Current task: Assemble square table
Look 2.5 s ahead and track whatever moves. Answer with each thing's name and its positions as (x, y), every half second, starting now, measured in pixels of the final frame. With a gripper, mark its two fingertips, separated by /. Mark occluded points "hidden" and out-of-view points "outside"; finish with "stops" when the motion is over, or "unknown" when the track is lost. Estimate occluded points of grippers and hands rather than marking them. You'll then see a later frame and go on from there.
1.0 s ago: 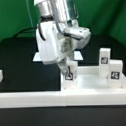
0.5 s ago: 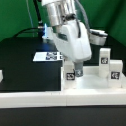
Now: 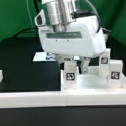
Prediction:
gripper: (65, 70)/(82, 73) (61, 72)/(85, 72) (67, 72)/(77, 73) (68, 71)/(73, 74) (74, 71)/(72, 75) (77, 69)/(70, 77)

